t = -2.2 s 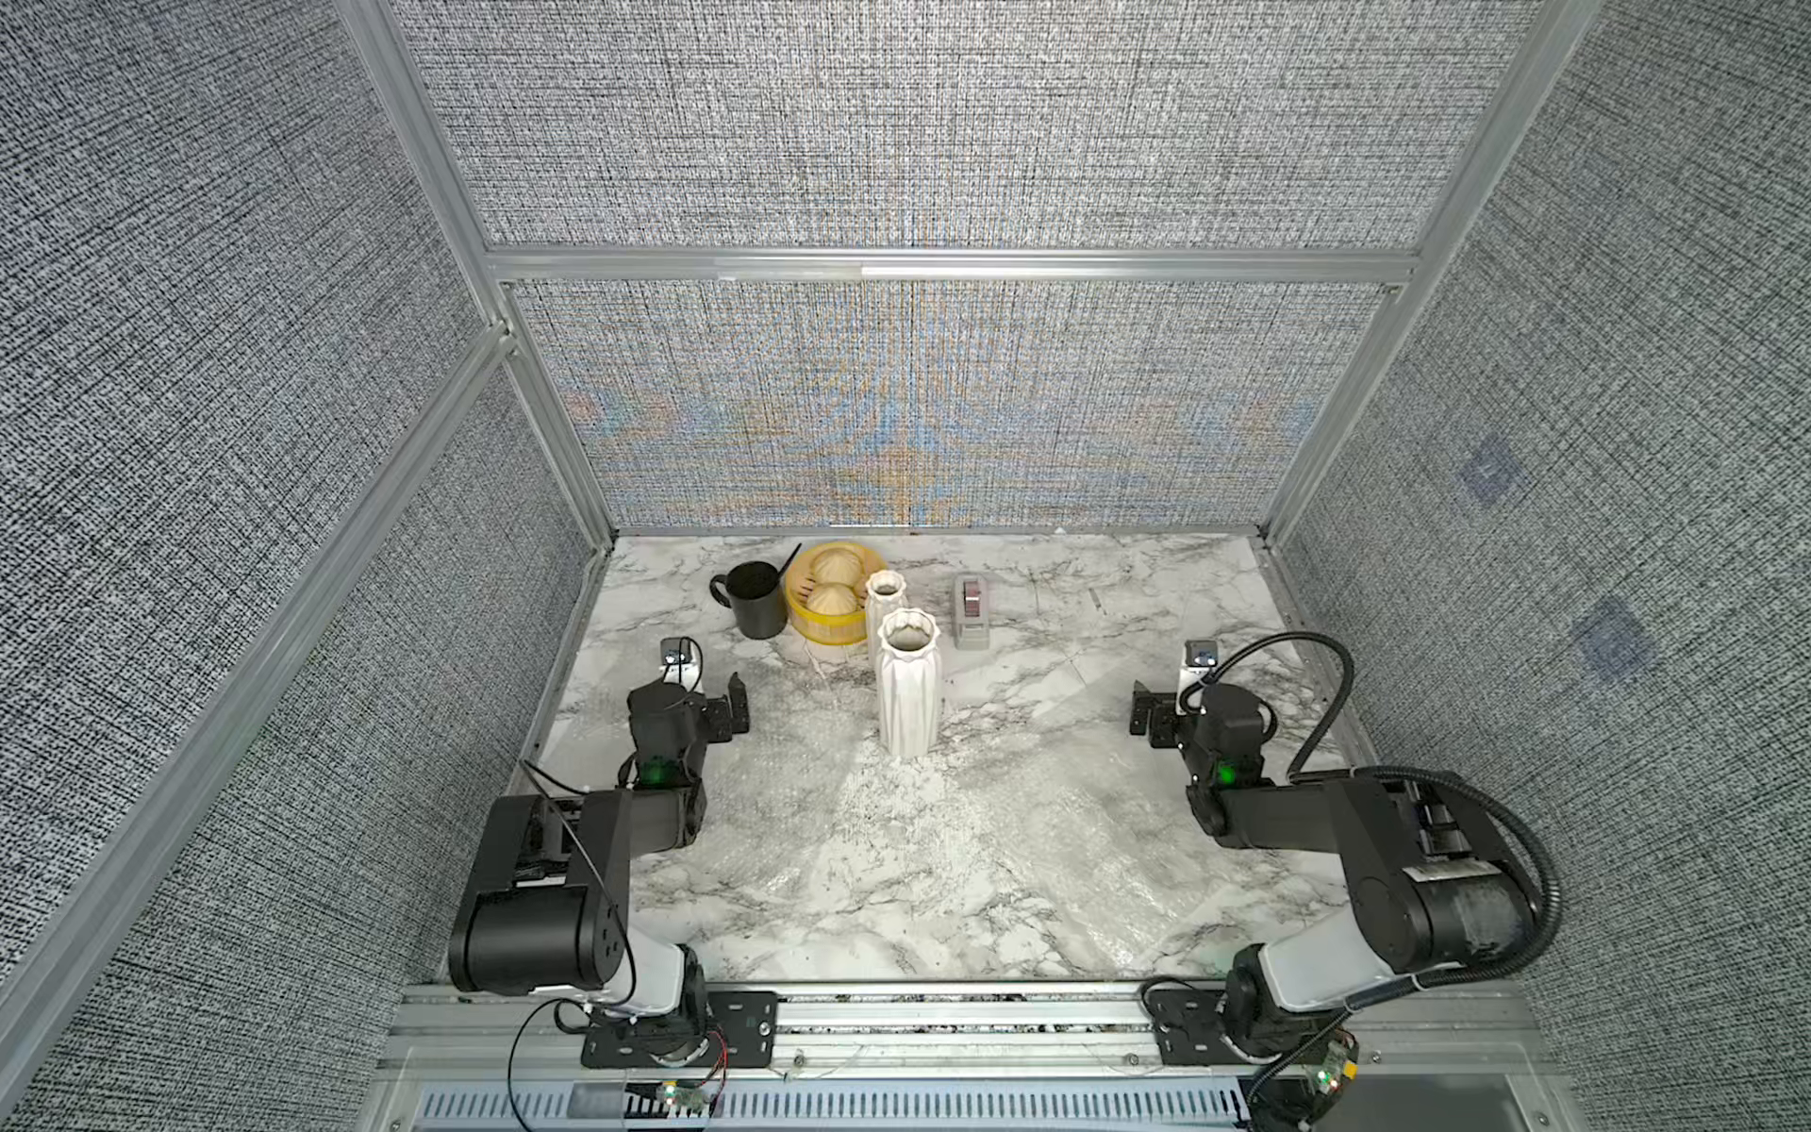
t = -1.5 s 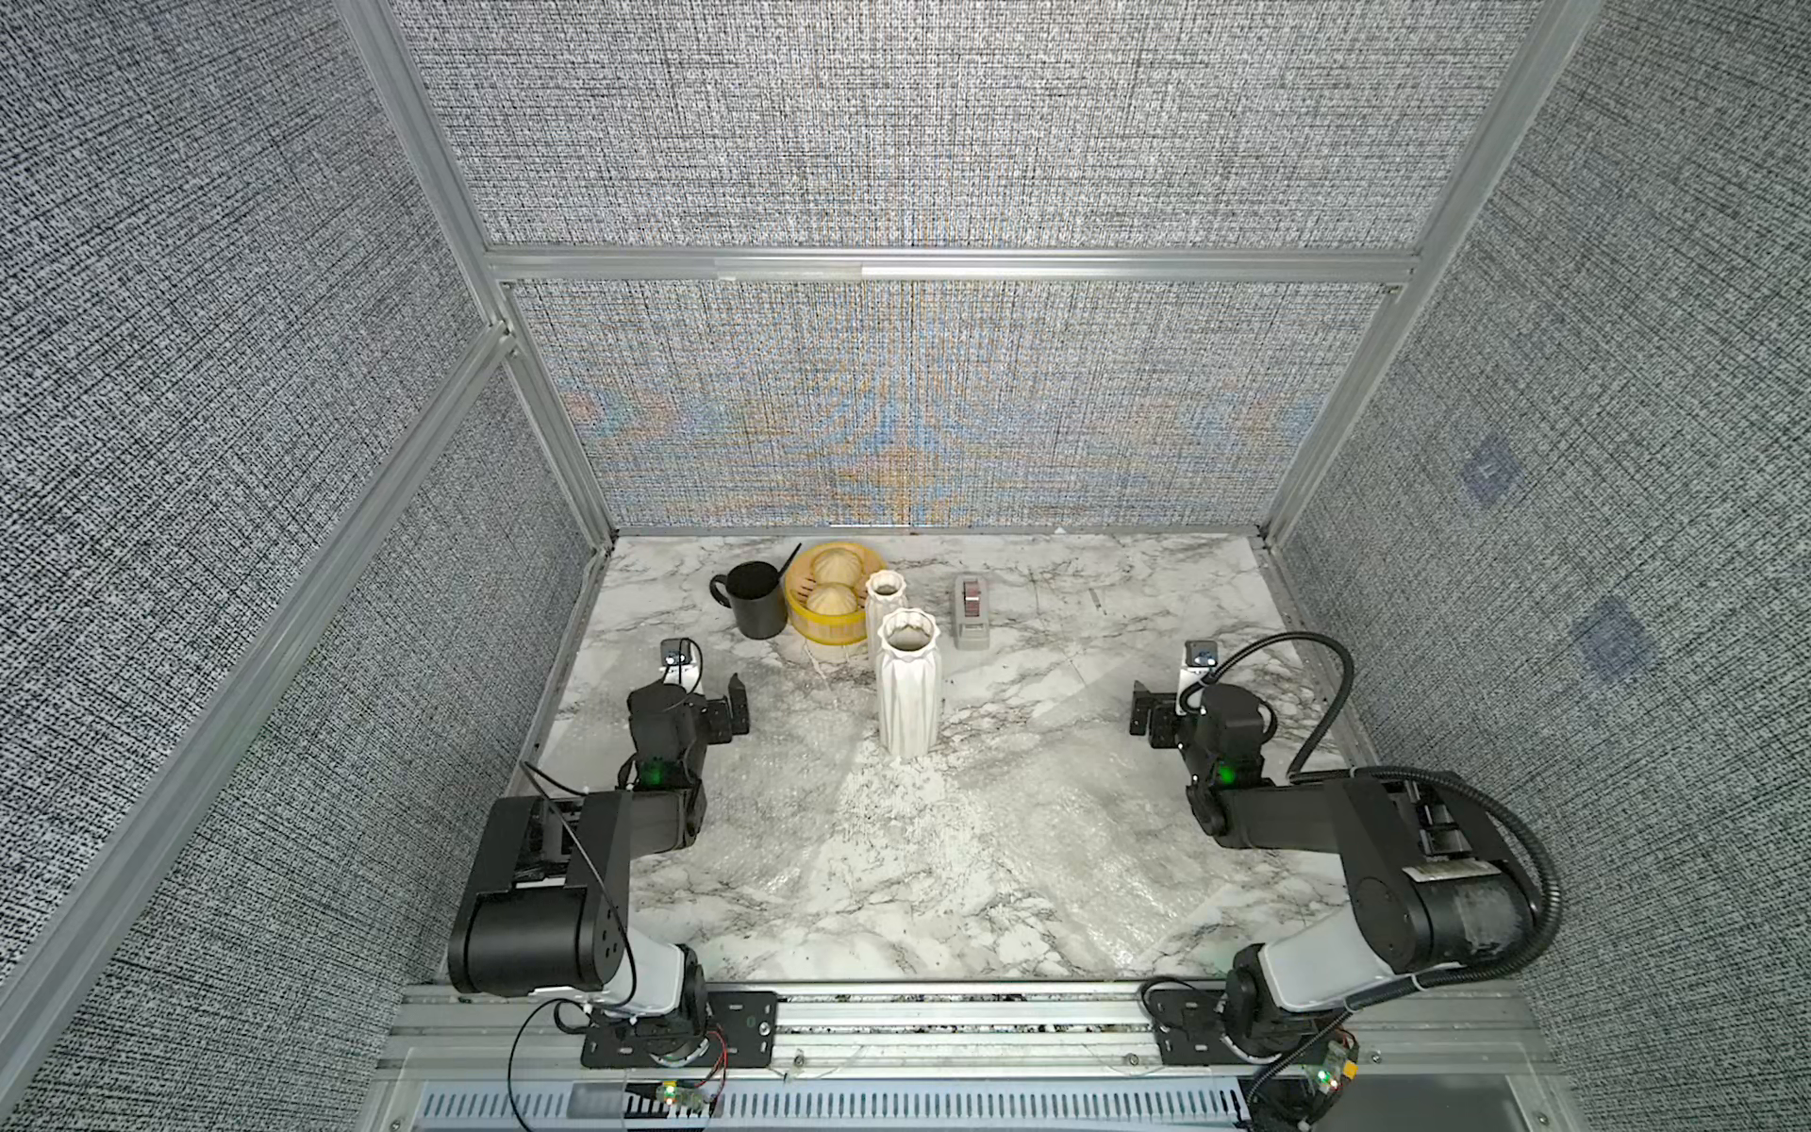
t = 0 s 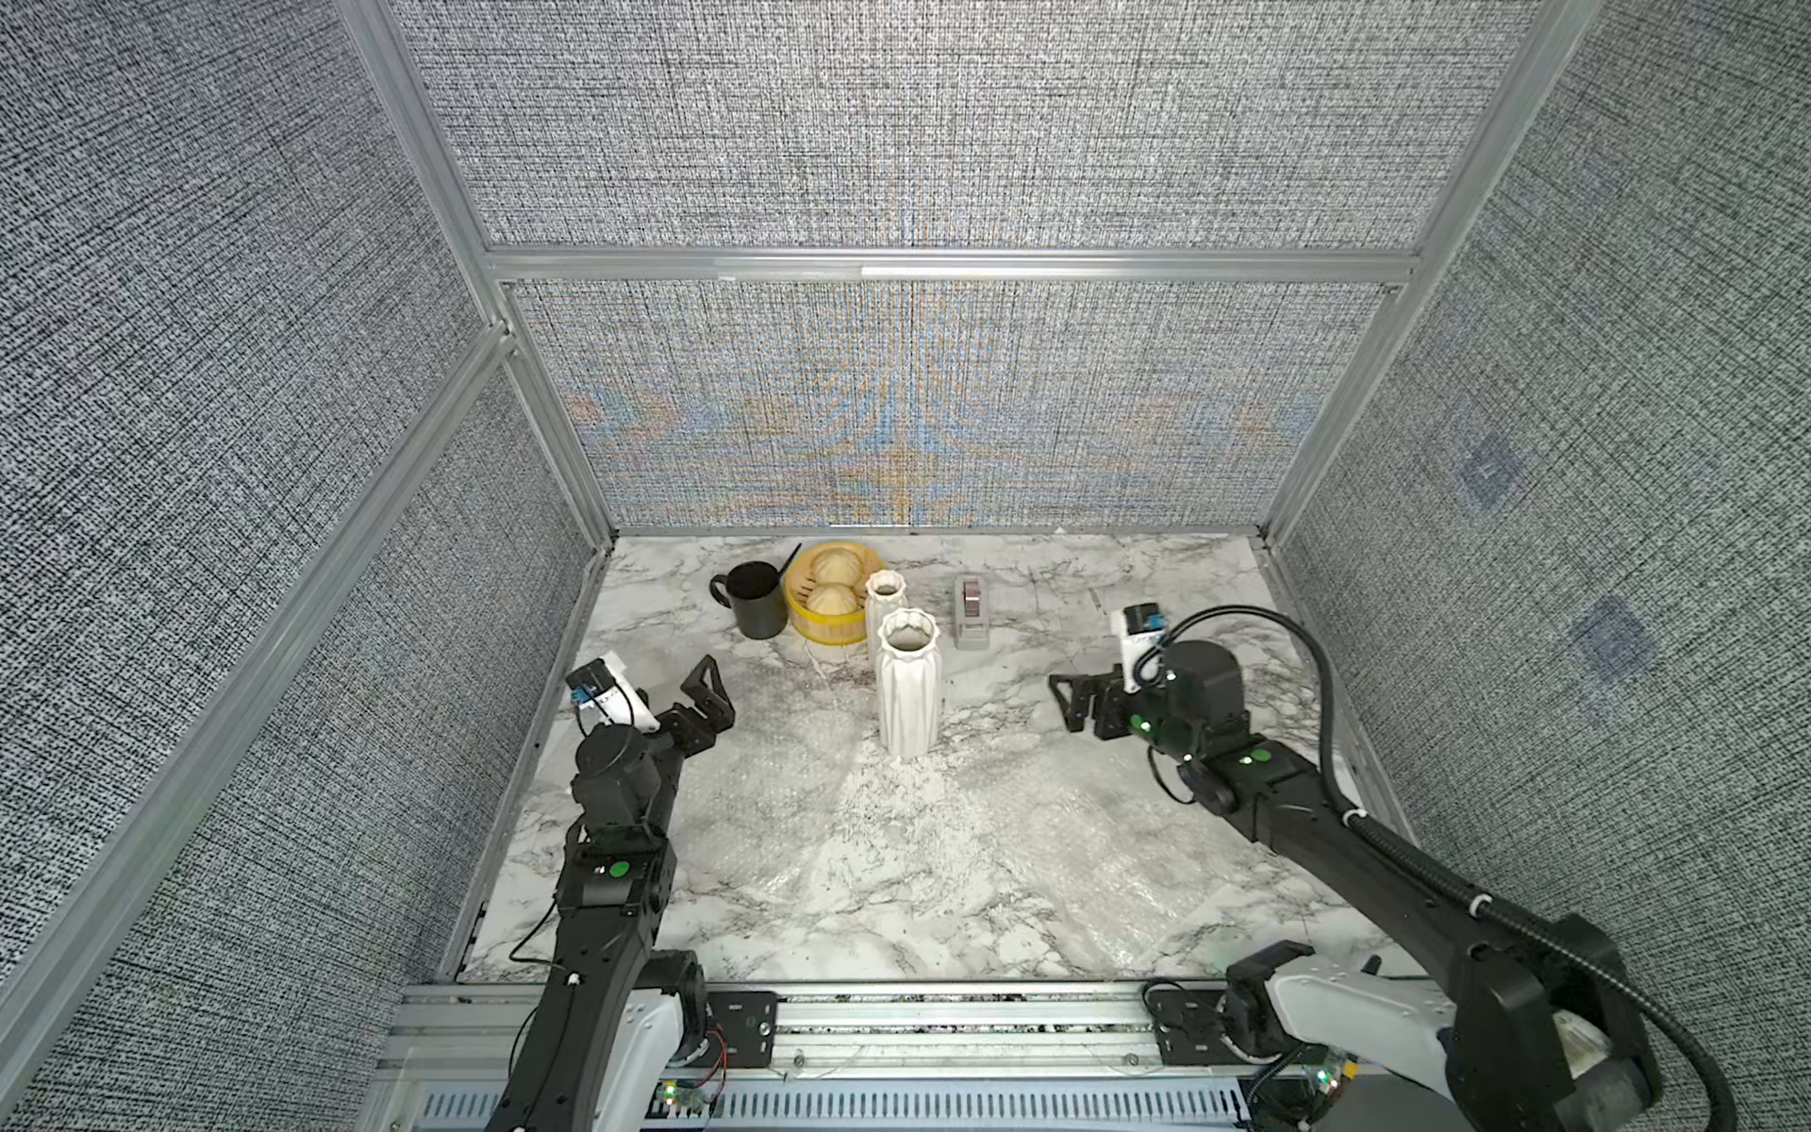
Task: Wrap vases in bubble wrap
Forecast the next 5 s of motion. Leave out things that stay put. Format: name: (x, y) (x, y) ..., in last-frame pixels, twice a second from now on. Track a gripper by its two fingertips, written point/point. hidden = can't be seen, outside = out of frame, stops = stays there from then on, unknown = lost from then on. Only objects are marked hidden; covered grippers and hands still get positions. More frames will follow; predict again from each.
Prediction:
tall white ribbed vase: (908, 688) (908, 688) (906, 688) (905, 688) (931, 667) (1033, 717) (1089, 791) (1088, 816) stops
robot's left gripper: (645, 691)/(709, 660) (727, 722)/(787, 701) (761, 715)/(823, 701) (770, 703)/(834, 692) (772, 689)/(836, 680) (846, 717)/(910, 713) (896, 757)/(963, 754) (883, 765)/(949, 757) (882, 763)/(949, 754) (864, 776)/(930, 764) (847, 795)/(911, 778)
robot's right gripper: (1047, 681)/(1107, 671) (914, 736)/(962, 691) (883, 686)/(933, 639) (870, 678)/(913, 634) (888, 659)/(923, 620) (997, 650)/(1045, 621) (1032, 768)/(1078, 738) (1029, 788)/(1070, 759) (1017, 796)/(1067, 759) (1004, 823)/(1060, 774) (1008, 882)/(1041, 853)

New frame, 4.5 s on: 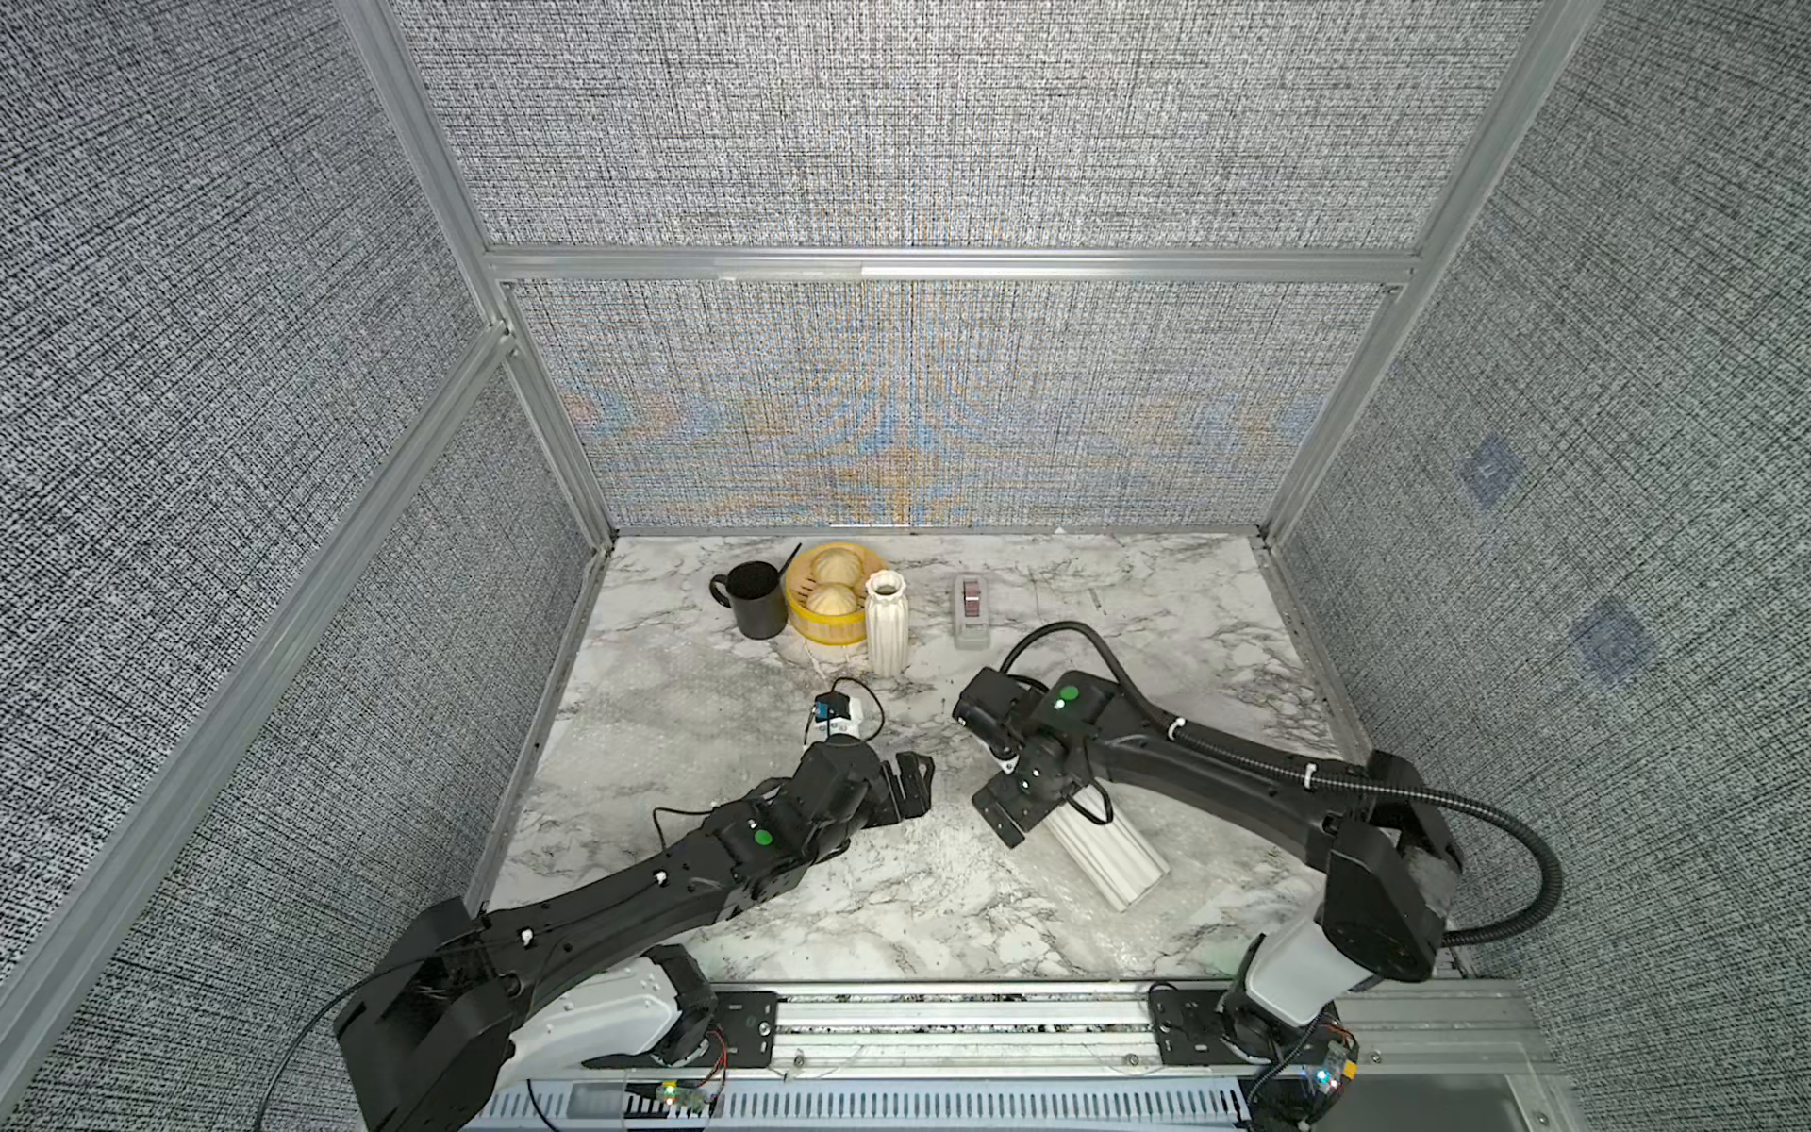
tall white ribbed vase: (1087, 818) (1087, 818) (1087, 818) (1079, 821) (1053, 829) (1037, 830) (1054, 819) (1075, 811) (1087, 811) stops
clear bubble wrap sheet: (1070, 832) (1070, 832) (1070, 832) (1070, 832) (1070, 832) (1073, 831) (1085, 827) (1102, 824) (1113, 824) stops
robot's left gripper: (864, 776)/(930, 764) (847, 795)/(911, 778) (854, 794)/(918, 776) (853, 787)/(918, 768) (841, 786)/(905, 766) (871, 779)/(936, 761) (925, 766)/(982, 753) (980, 750)/(1035, 740) (1000, 744)/(1052, 735) (1005, 736)/(1059, 726) (1021, 743)/(1074, 733)
robot's right gripper: (1004, 823)/(1060, 774) (1008, 882)/(1041, 853) (1026, 865)/(1047, 847) (1025, 842)/(1026, 841) (988, 833)/(989, 832) (996, 823)/(997, 822) (1030, 809)/(1031, 808) (1072, 799)/(1073, 798) (1077, 769)/(1078, 769) (1098, 775)/(1100, 775) (1105, 774)/(1112, 773)

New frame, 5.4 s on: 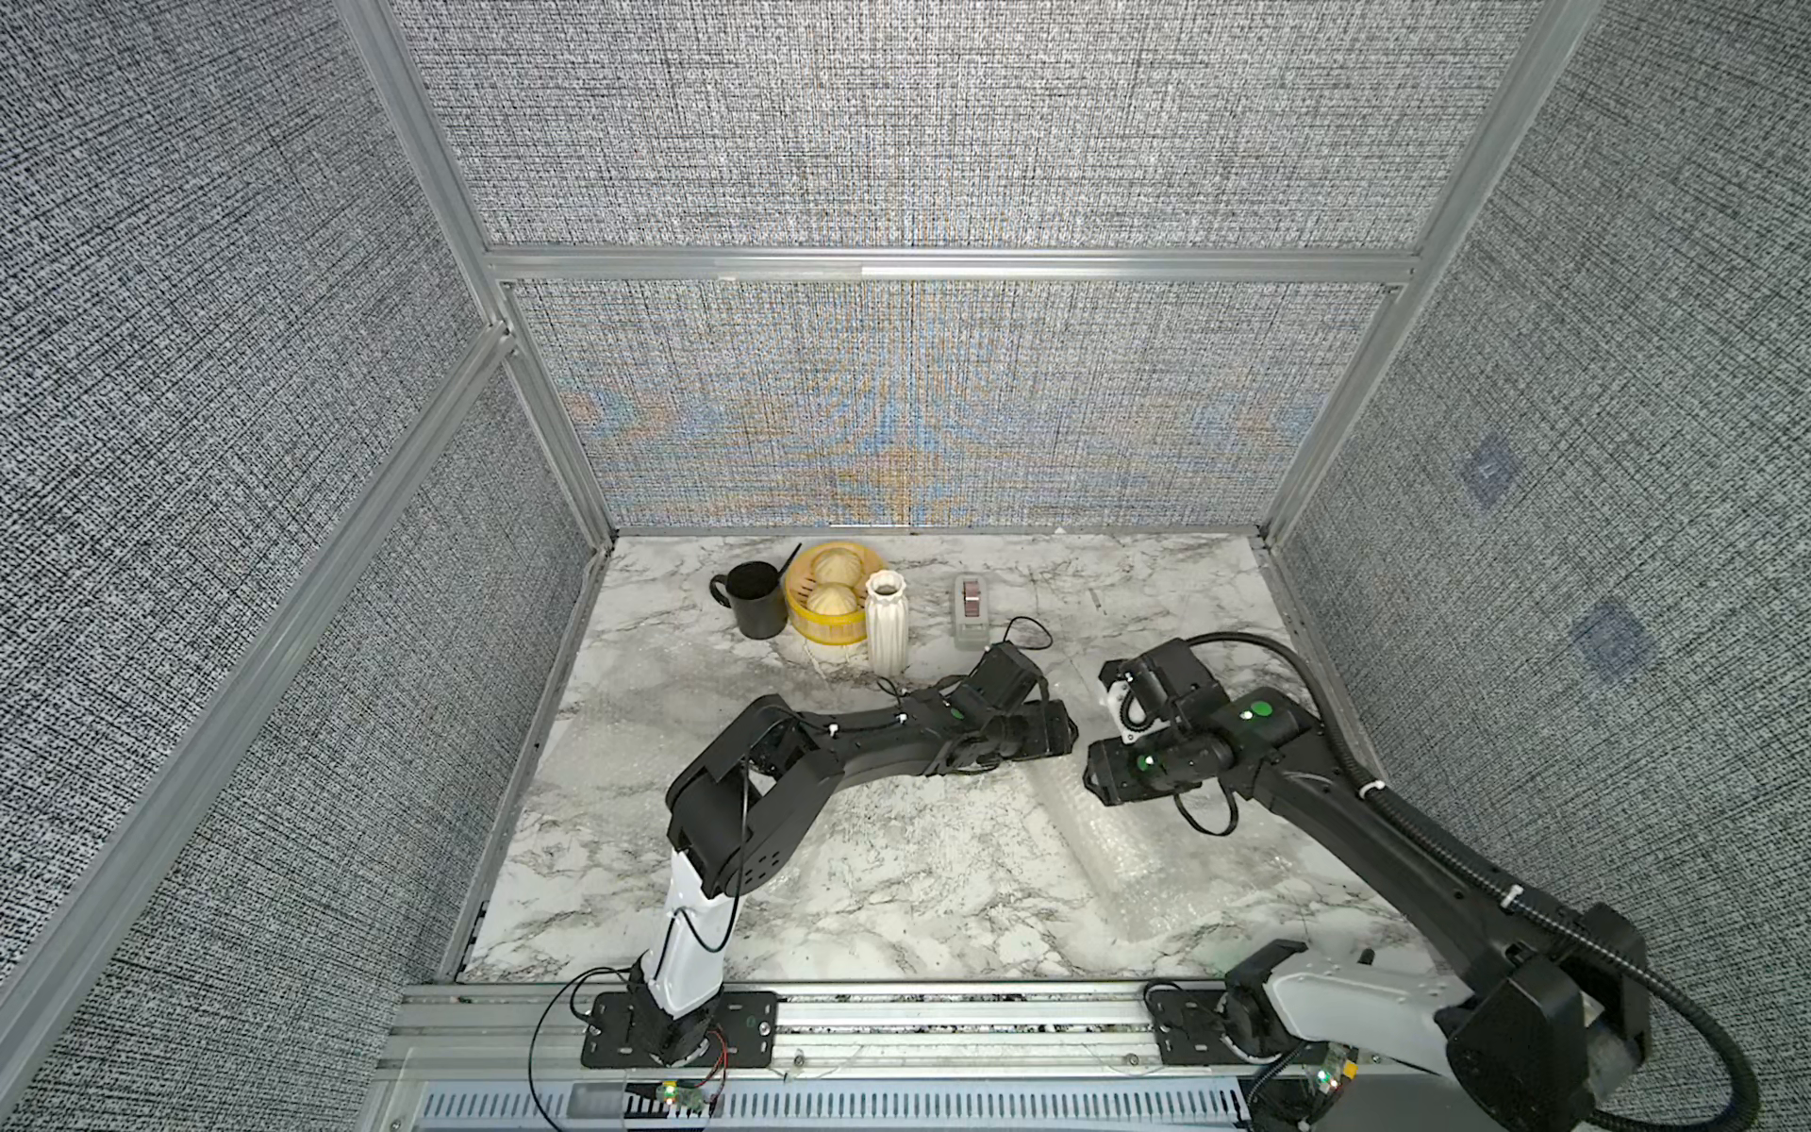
tall white ribbed vase: (1101, 812) (1121, 821) (1085, 813) (1030, 805) (1018, 809) stops
clear bubble wrap sheet: (1123, 821) (1132, 824) (1110, 824) (1079, 824) (1069, 827) (1067, 829) (1066, 829) stops
robot's left gripper: (1022, 743)/(1074, 734) (1018, 745)/(1071, 736) (986, 738)/(1041, 727) (946, 769)/(1000, 752) (965, 773)/(1017, 757) (968, 774)/(1018, 760) (967, 774)/(1017, 760) (966, 761)/(1024, 745) (967, 785)/(1026, 765) (981, 789)/(1034, 772) (983, 781)/(1037, 770)
robot's right gripper: (1085, 782)/(1124, 775) (1064, 803)/(1122, 789) (1059, 823)/(1115, 809) (987, 818)/(1033, 810) (987, 820)/(1039, 814) (1000, 817)/(1058, 800) (1003, 823)/(1047, 809) (1013, 823)/(1045, 817) (1013, 816)/(1046, 814) (1018, 812)/(1062, 809) (1081, 784)/(1127, 797)

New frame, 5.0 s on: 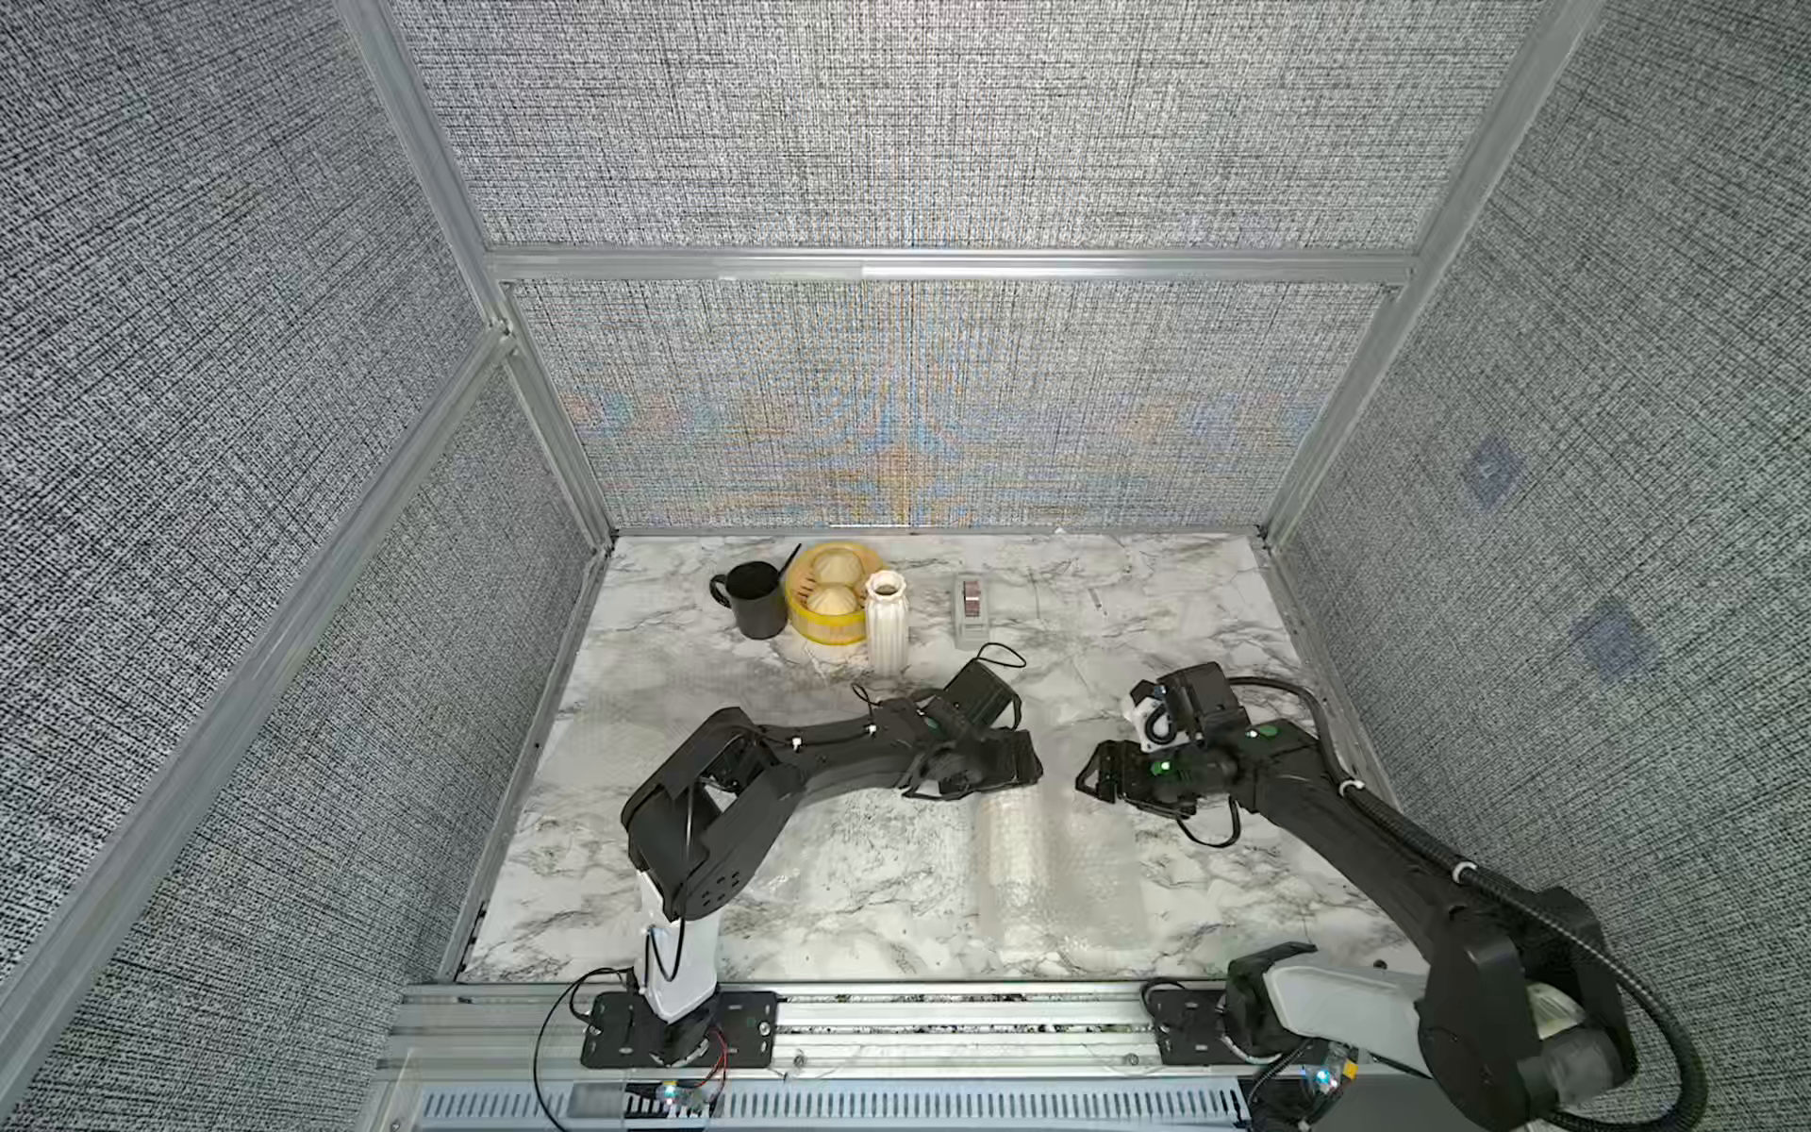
clear bubble wrap sheet: (1053, 832) (1044, 832) (1038, 832) (1036, 832) (1036, 832) (1035, 831) (1031, 830) (1022, 827) (1012, 825) stops
robot's right gripper: (1077, 785)/(1123, 797) (1104, 789)/(1136, 805) (1097, 800)/(1110, 807) (1098, 790)/(1107, 795) (1090, 811)/(1107, 820) (1095, 799)/(1121, 810) (1095, 792)/(1097, 793) (1055, 762)/(1057, 763) (1029, 758)/(1030, 759) (1023, 757)/(1024, 757) (1007, 759)/(1008, 760)

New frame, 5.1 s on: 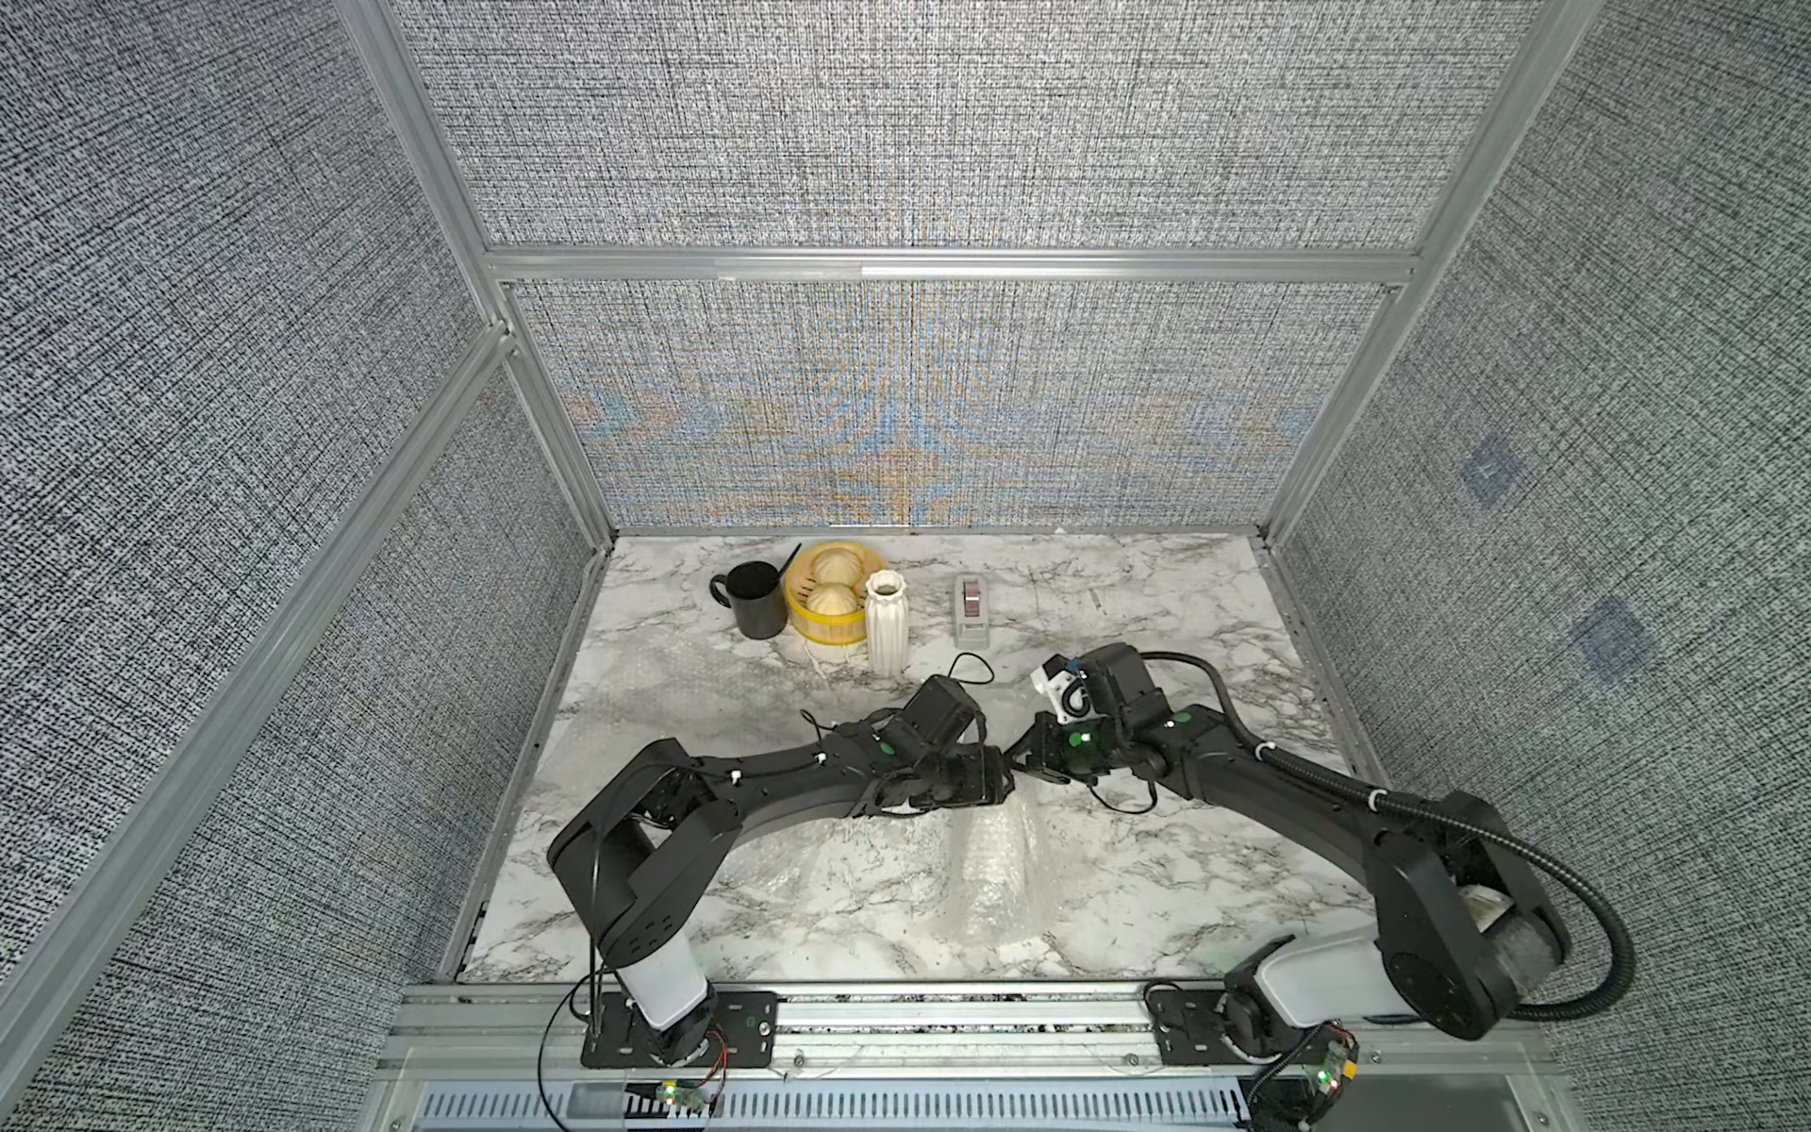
robot's right gripper: (1000, 760)/(1001, 760) (982, 755)/(983, 755) (974, 755)/(975, 756) (968, 756)/(969, 756) (977, 757)/(978, 757) (993, 732)/(1008, 735) stops

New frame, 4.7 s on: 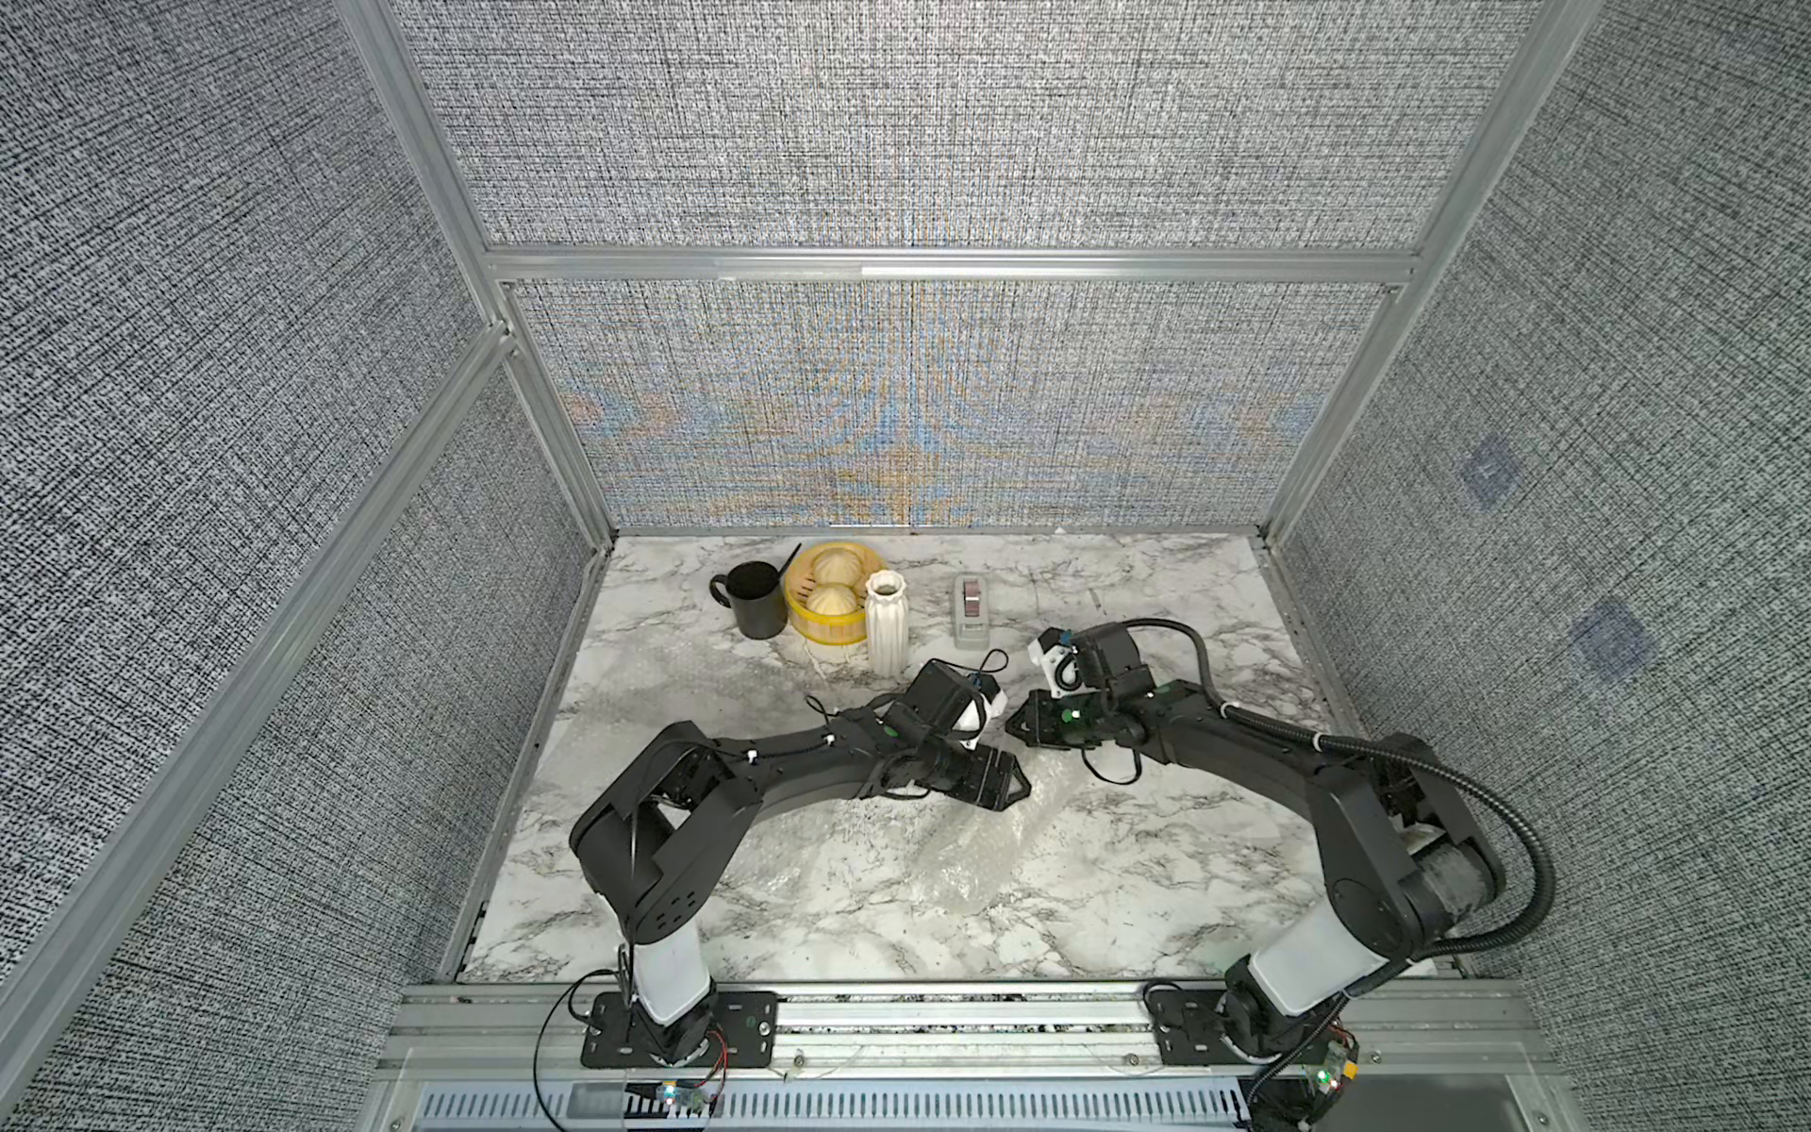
robot's right gripper: (1006, 728)/(1012, 729) (1005, 709)/(1016, 710) (1005, 639)/(1014, 641) (988, 603)/(1005, 613) (974, 603)/(991, 616) (962, 607)/(978, 621) (959, 607)/(971, 619) (964, 611)/(969, 616) (968, 611)/(969, 612) (970, 621)/(970, 622) (969, 641)/(970, 642)

